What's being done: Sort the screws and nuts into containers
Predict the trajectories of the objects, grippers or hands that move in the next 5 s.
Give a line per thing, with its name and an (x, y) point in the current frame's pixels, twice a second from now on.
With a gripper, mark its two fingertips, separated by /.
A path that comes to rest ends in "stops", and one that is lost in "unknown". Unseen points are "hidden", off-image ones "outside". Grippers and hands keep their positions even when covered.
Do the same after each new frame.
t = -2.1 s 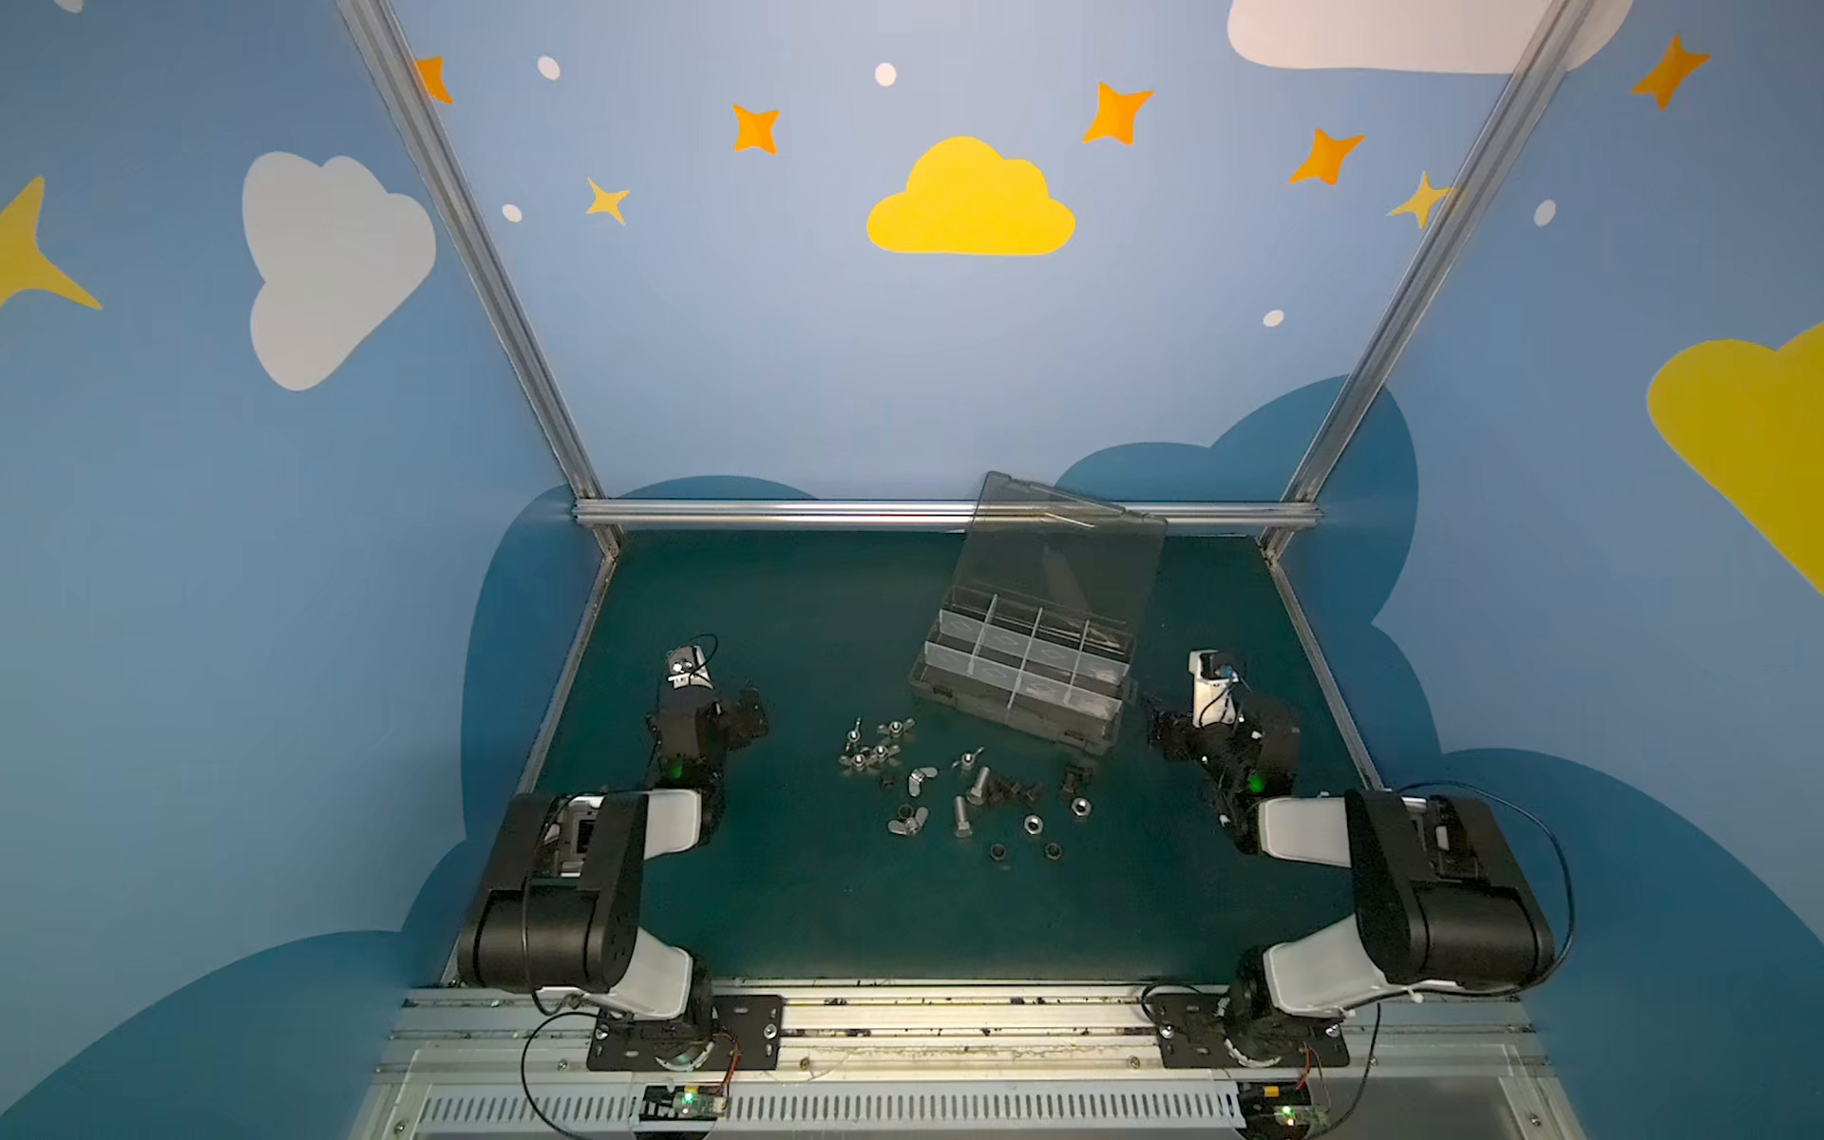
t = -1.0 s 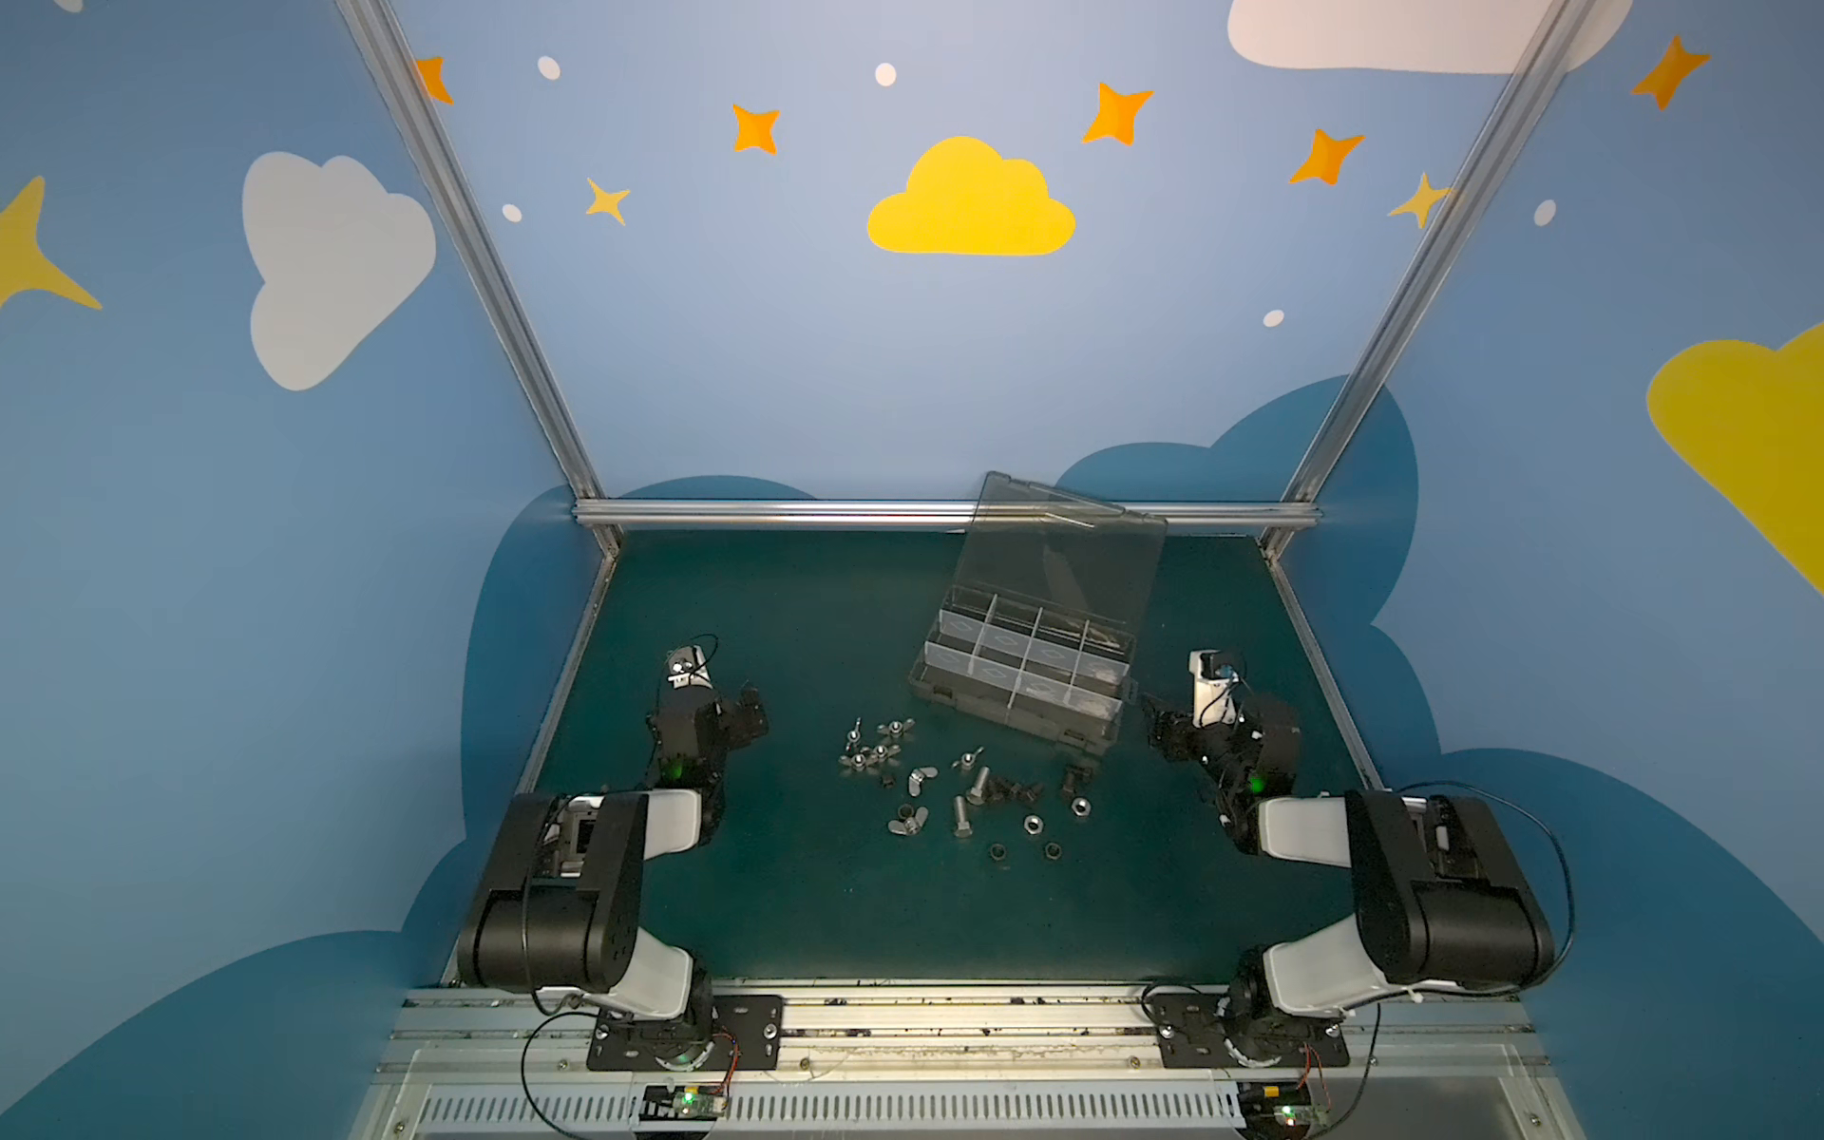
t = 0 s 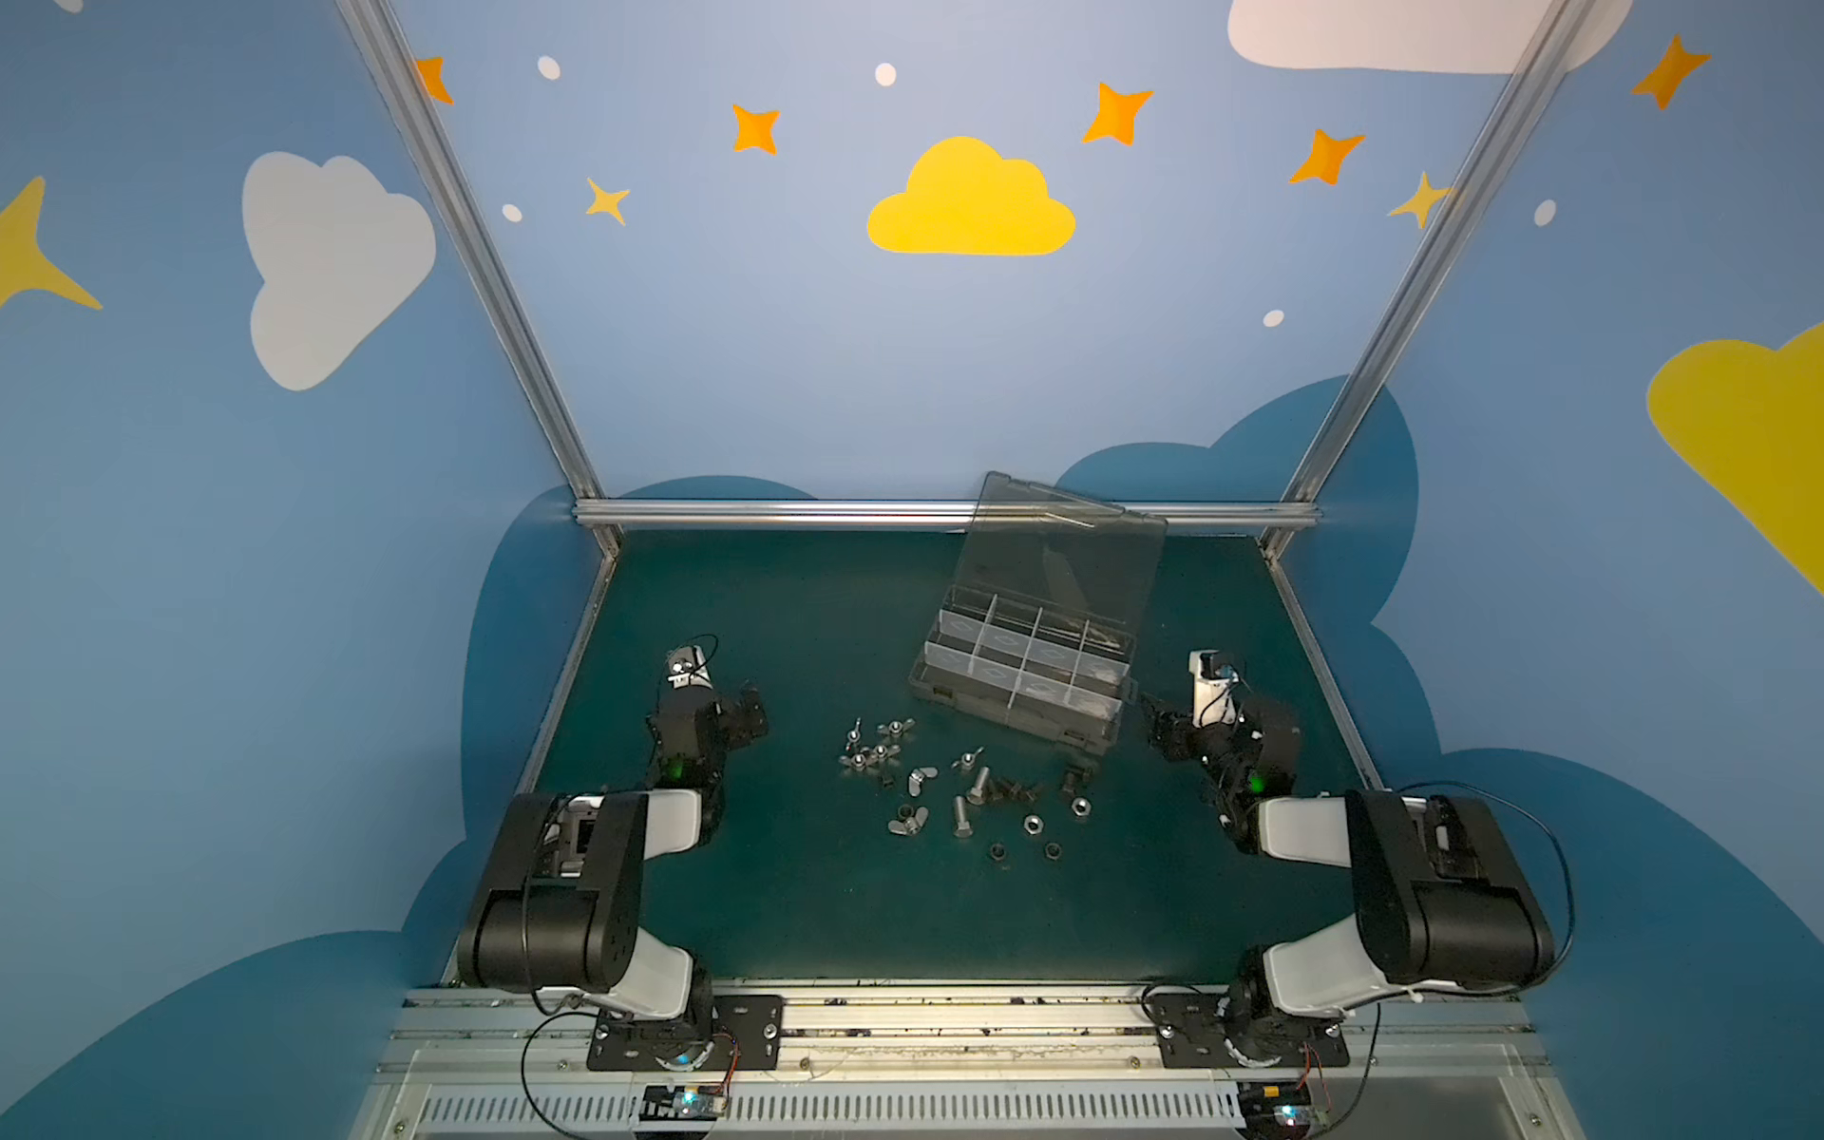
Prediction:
left gripper: (752, 690)/(767, 727) (752, 690)/(767, 727) (752, 690)/(767, 727) (752, 690)/(767, 727) (751, 686)/(767, 723) (747, 678)/(767, 715) (743, 670)/(767, 707) (752, 671)/(774, 706) (771, 679)/(786, 709) (790, 687)/(799, 711) (801, 690)/(805, 709)
right gripper: (1149, 738)/(1146, 701) (1149, 738)/(1146, 701) (1149, 738)/(1146, 701) (1150, 738)/(1147, 701) (1148, 731)/(1146, 694) (1139, 712)/(1139, 677) (1129, 694)/(1132, 660) (1092, 698)/(1093, 665) (1036, 716)/(1033, 686) (980, 734)/(973, 707) (956, 744)/(944, 720)

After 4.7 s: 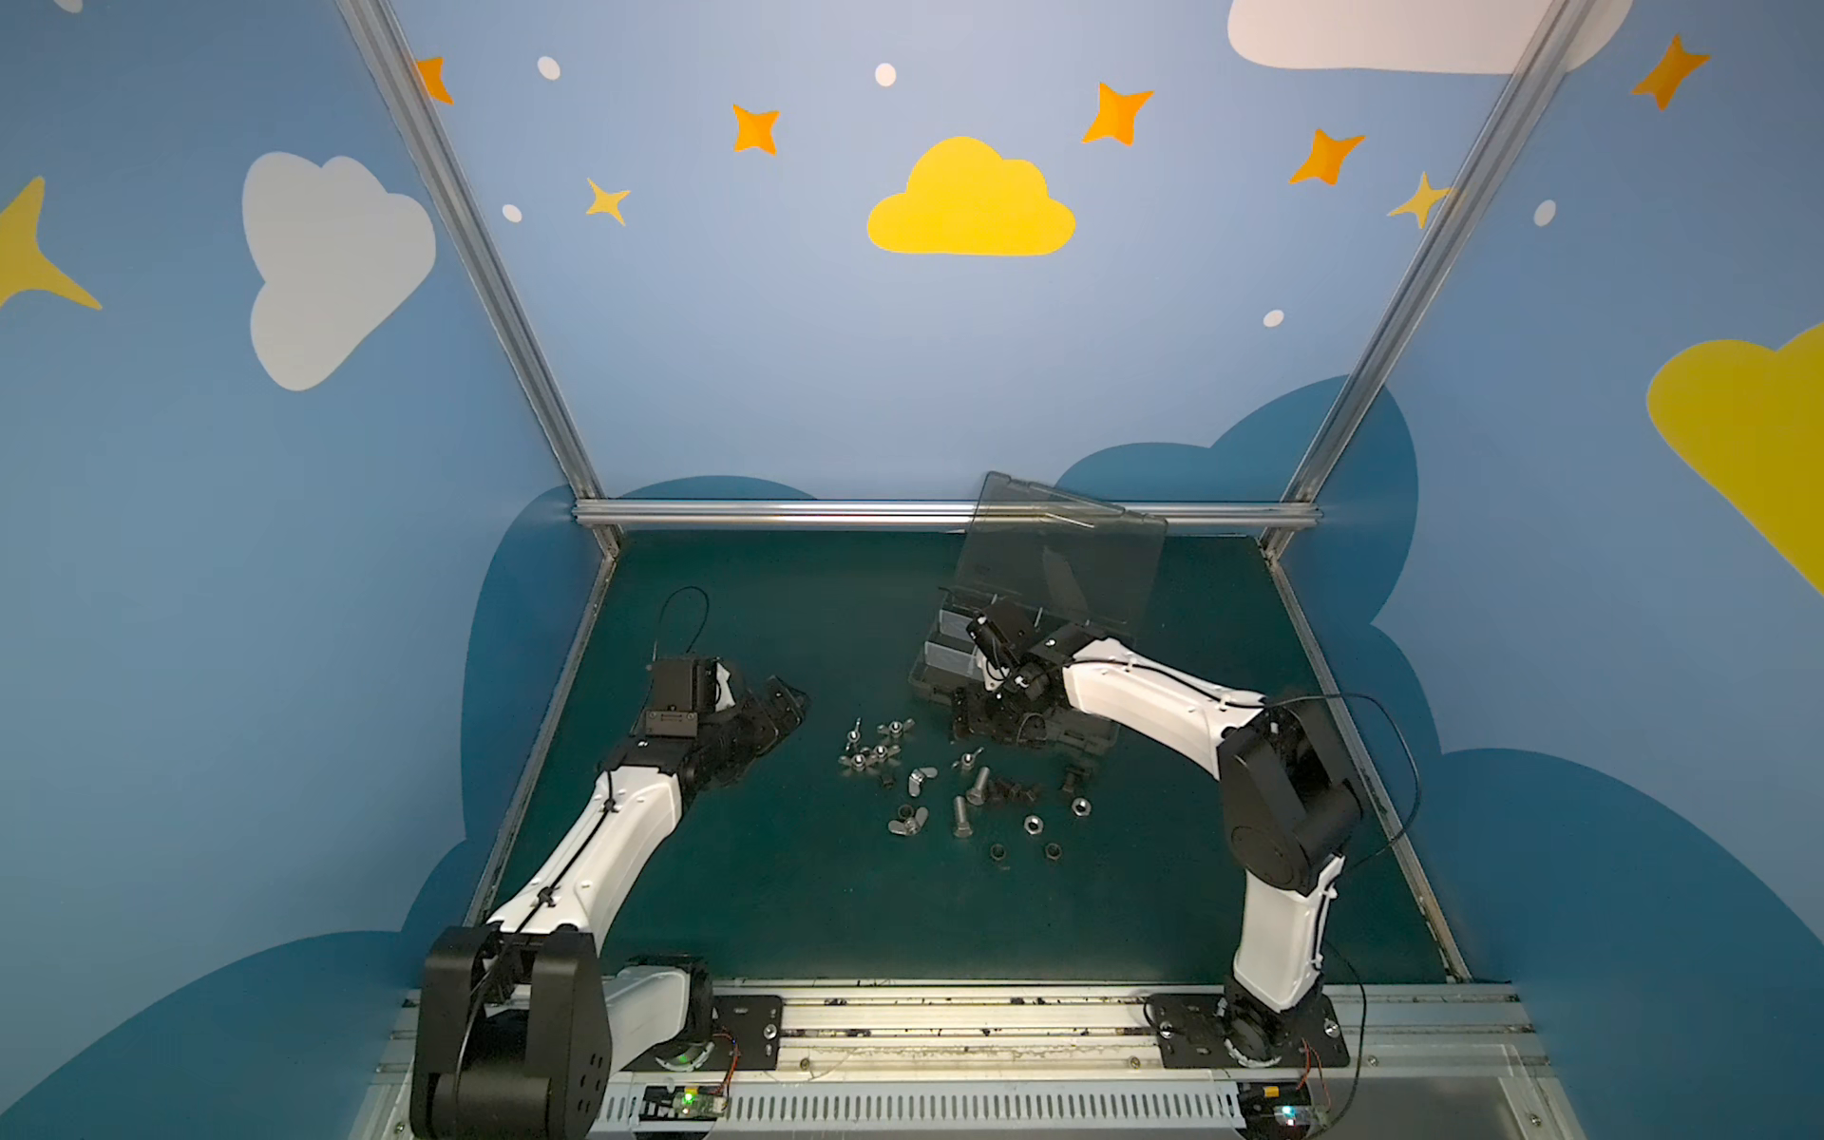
right gripper: (958, 741)/(949, 715) (955, 747)/(940, 724) (955, 764)/(935, 741) (961, 767)/(938, 752) (965, 769)/(942, 756) (966, 769)/(947, 761) (965, 764)/(951, 759) (958, 738)/(943, 732) (968, 667)/(956, 661) (972, 634)/(960, 628) (966, 646)/(954, 640)

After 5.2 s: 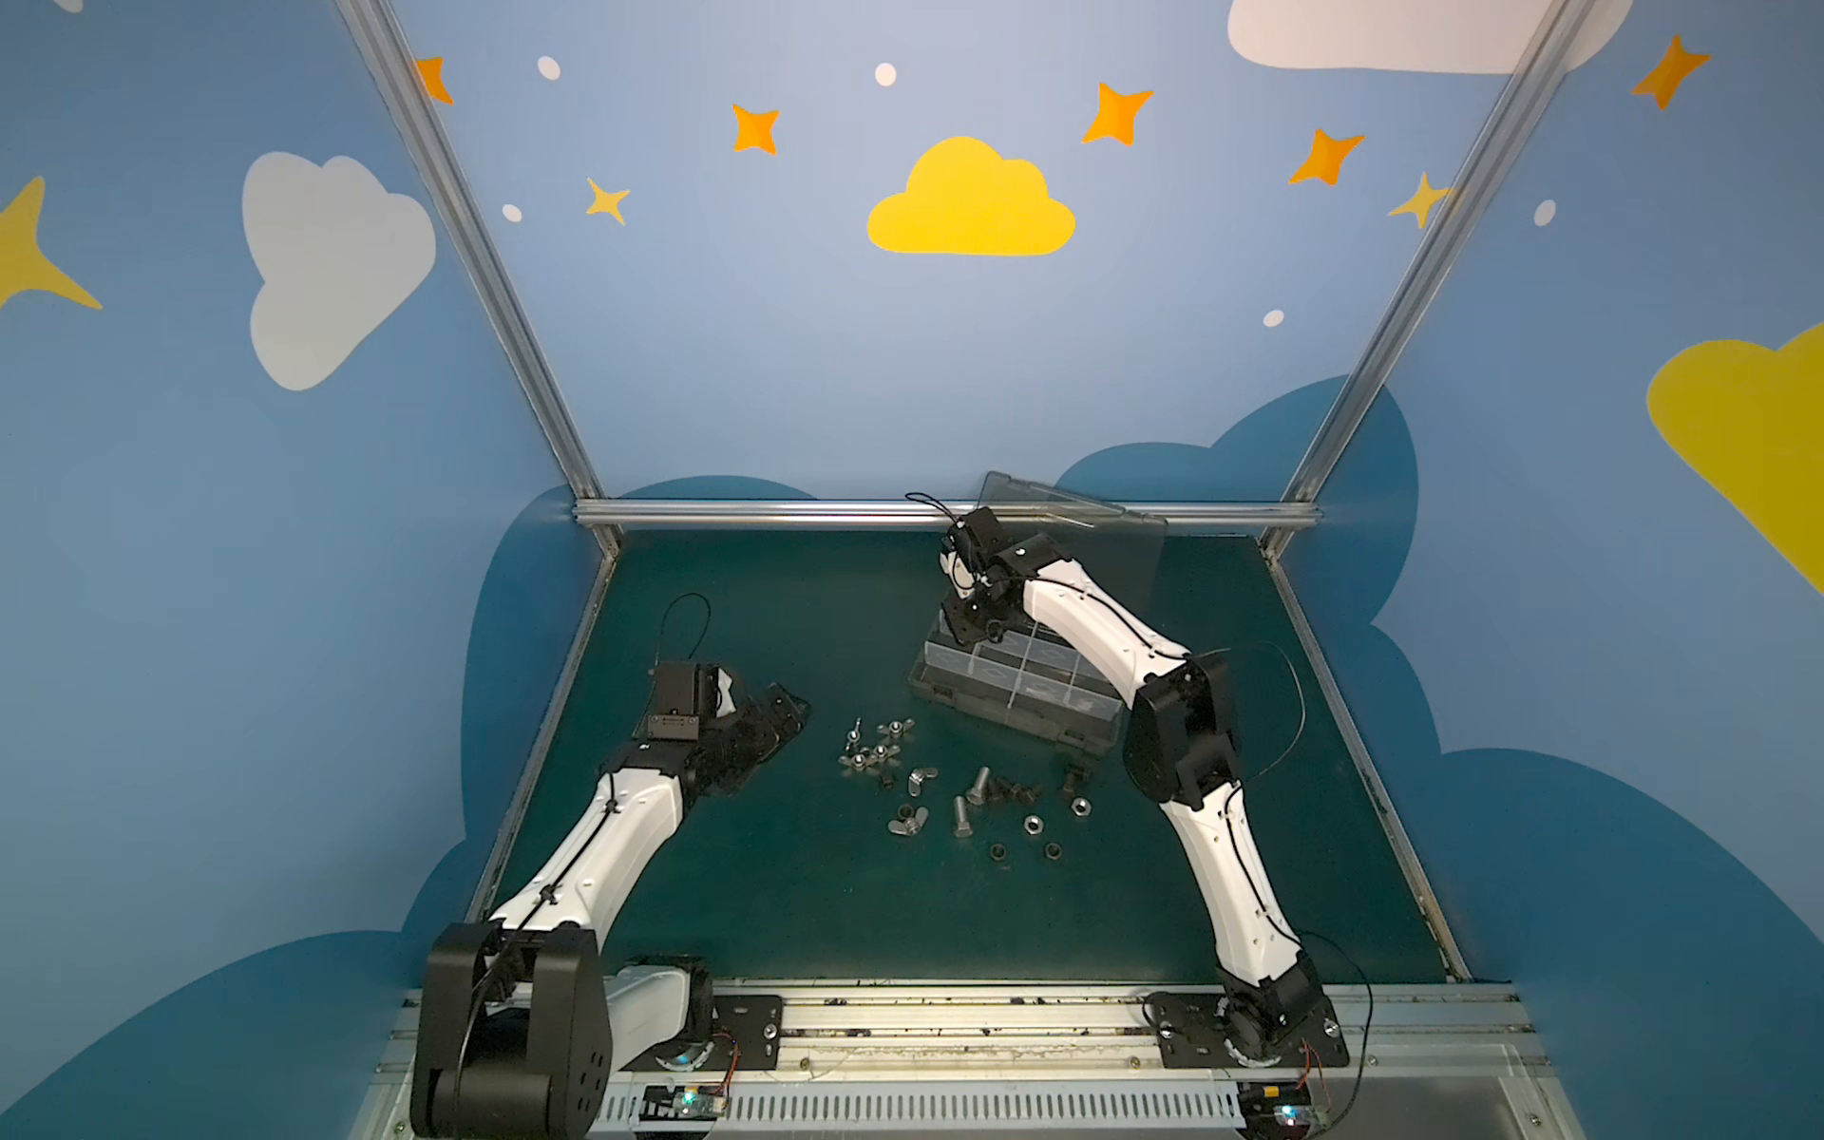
right gripper: (963, 647)/(952, 641) (963, 647)/(952, 641) (967, 645)/(950, 633) (970, 639)/(953, 624) (969, 654)/(952, 636) (962, 693)/(945, 672) (937, 735)/(920, 712) (929, 768)/(911, 745) (921, 792)/(904, 769) (916, 809)/(898, 787) (913, 822)/(894, 801)

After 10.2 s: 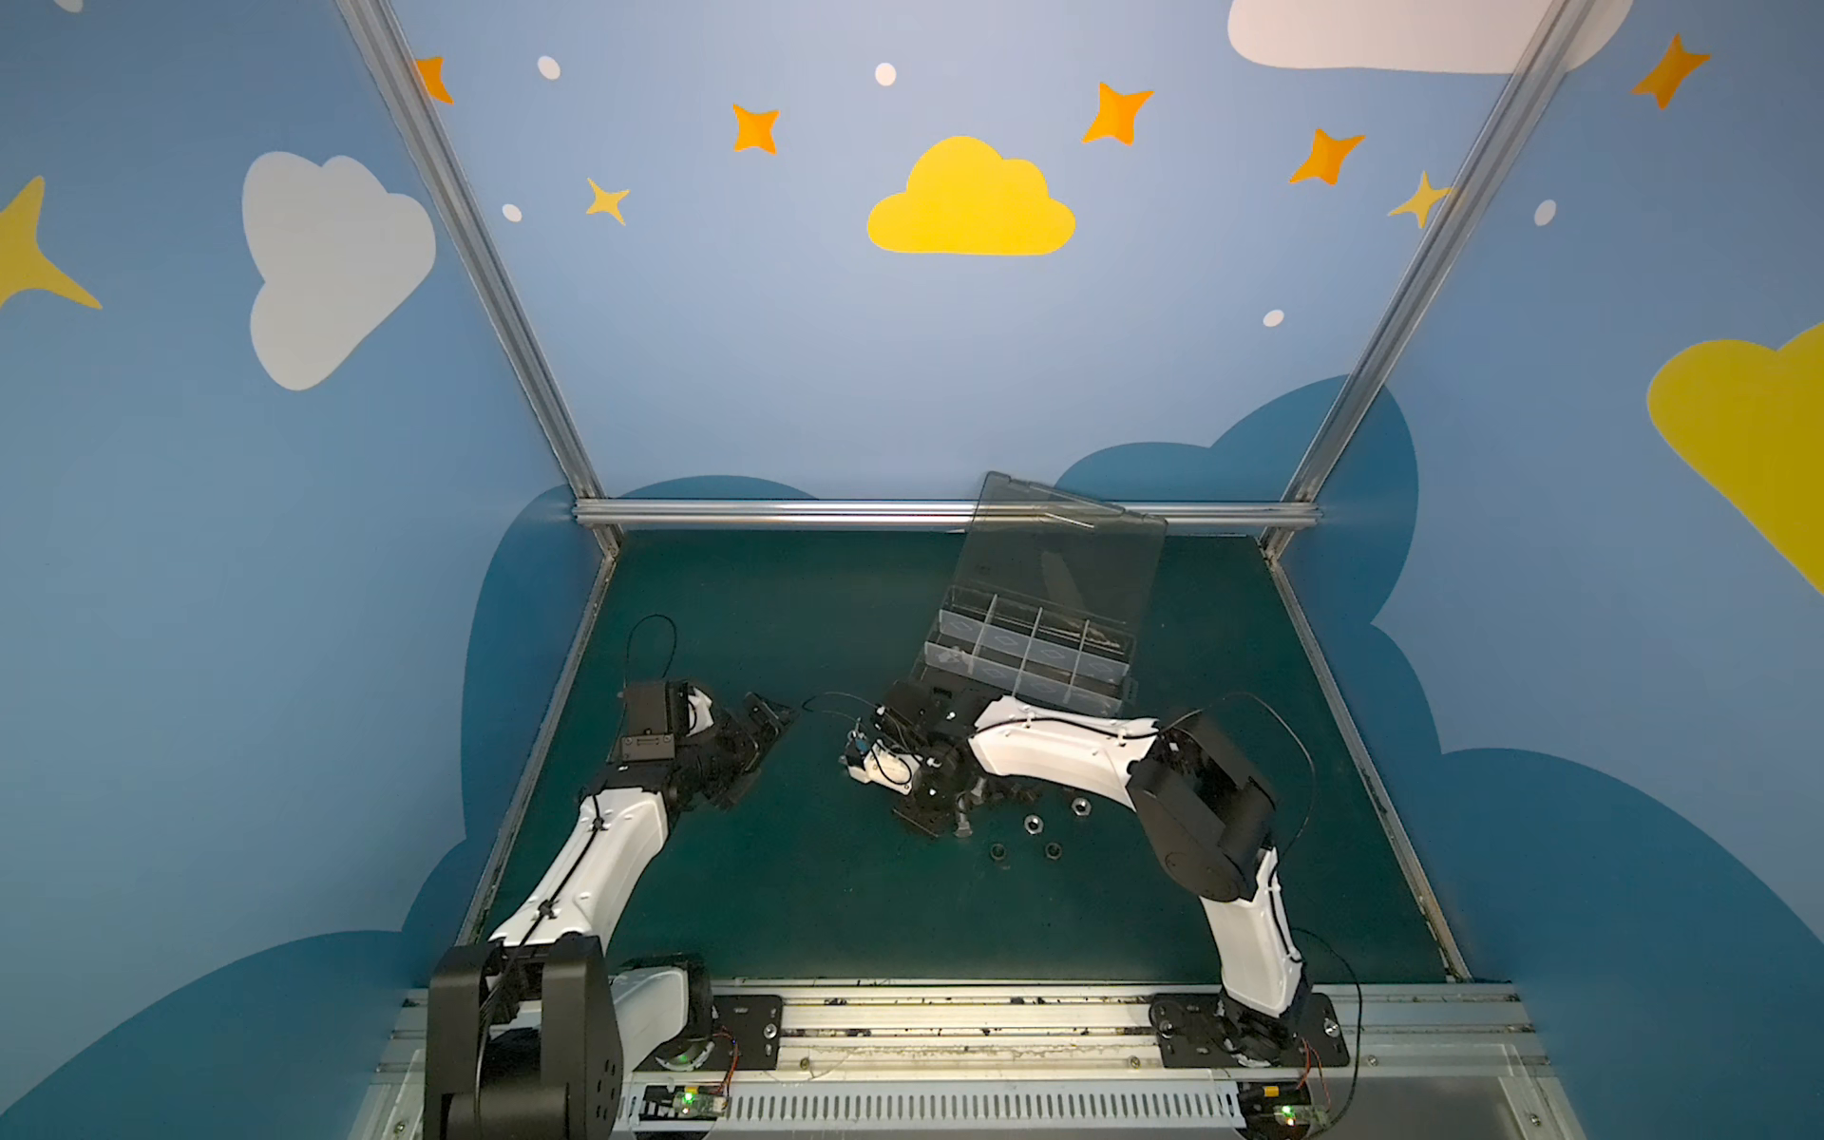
left gripper: (789, 704)/(789, 721) (788, 704)/(788, 721) (787, 704)/(787, 721) (787, 704)/(787, 721) (787, 704)/(787, 721) (795, 695)/(795, 712) (810, 693)/(808, 710) (821, 680)/(818, 697) (827, 675)/(824, 692) stops
right gripper: (918, 832)/(898, 812) (919, 832)/(903, 816) (925, 818)/(912, 806) (946, 743)/(935, 731) (972, 655)/(961, 644) (980, 647)/(969, 636) (978, 649)/(967, 638) (969, 651)/(958, 640) (966, 652)/(951, 638) (973, 653)/(956, 637) (969, 698)/(950, 678)

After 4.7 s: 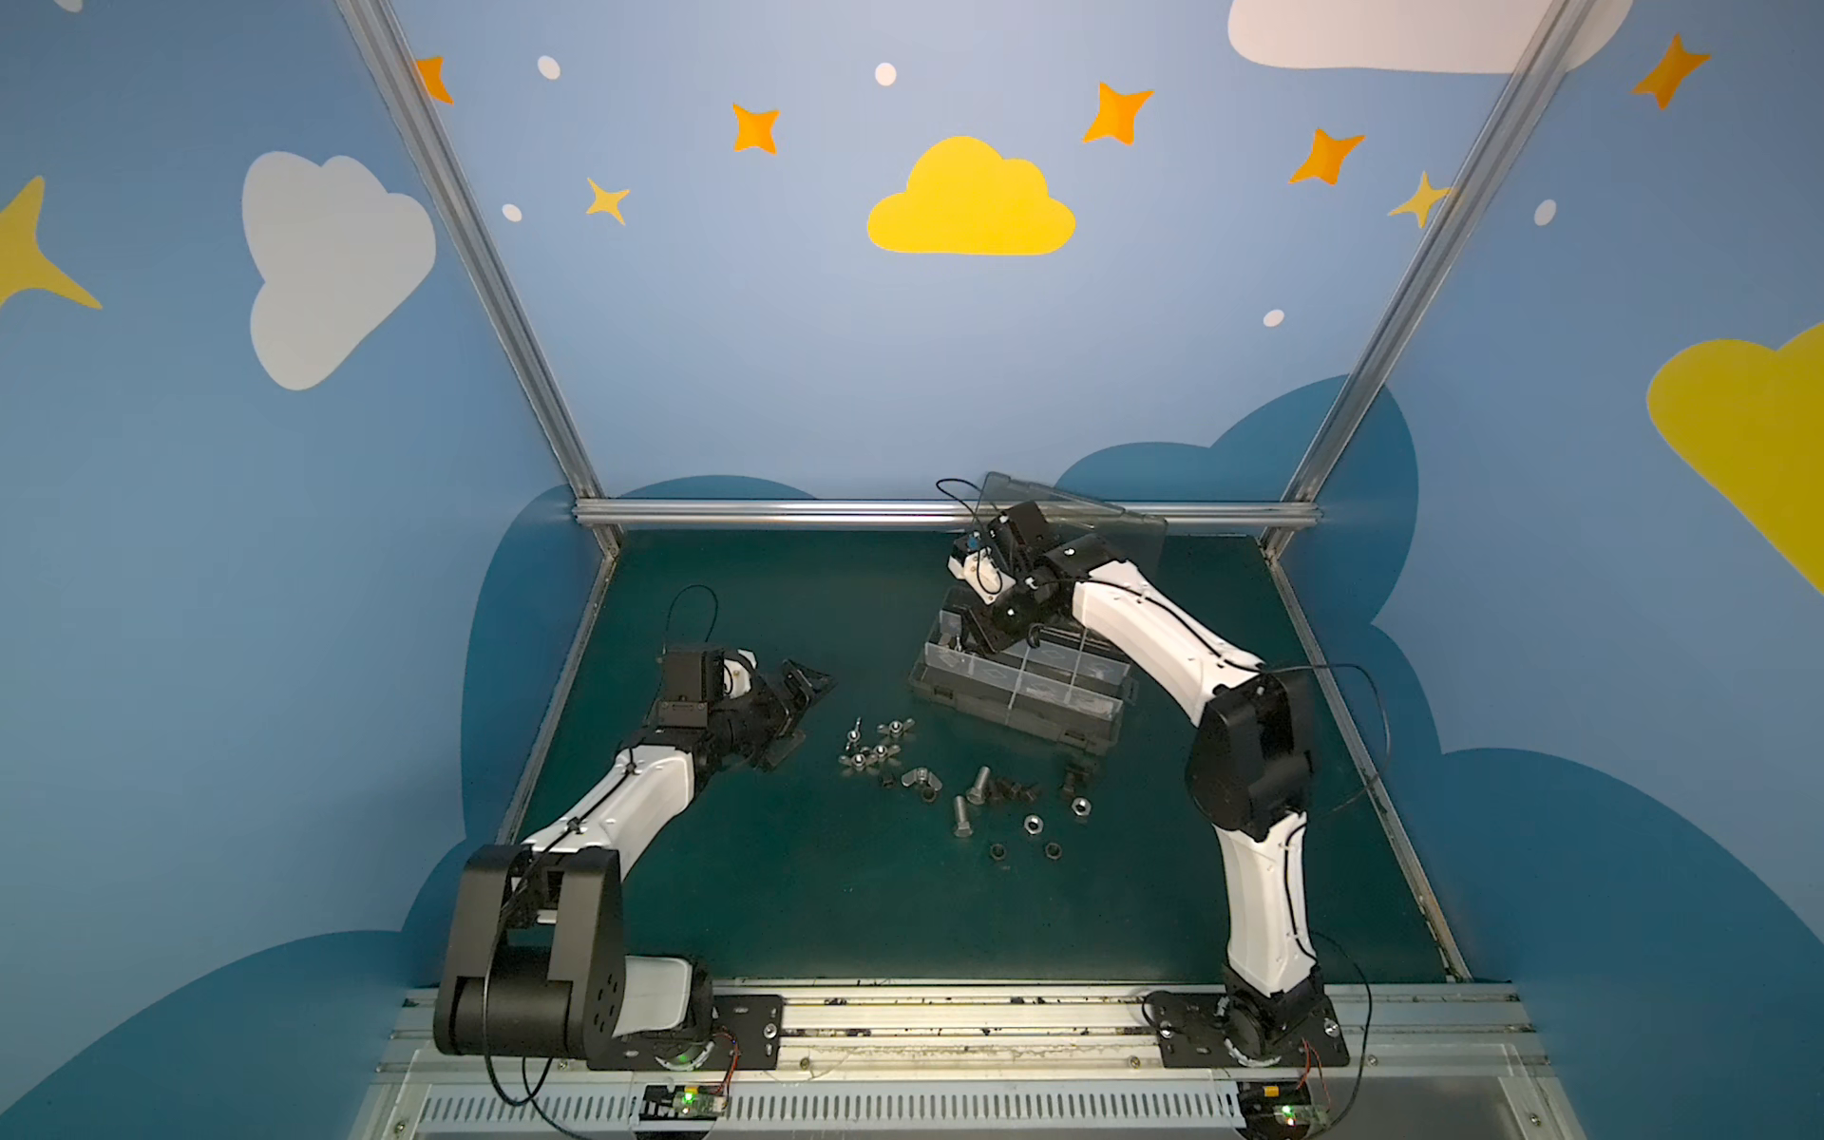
left gripper: (826, 673)/(824, 690) (826, 667)/(823, 684) (822, 681)/(819, 698) (819, 697)/(816, 714) stops
right gripper: (977, 653)/(961, 636) (963, 720)/(944, 700) (949, 760)/(931, 740) (935, 770)/(918, 750) (927, 781)/(908, 761) stops

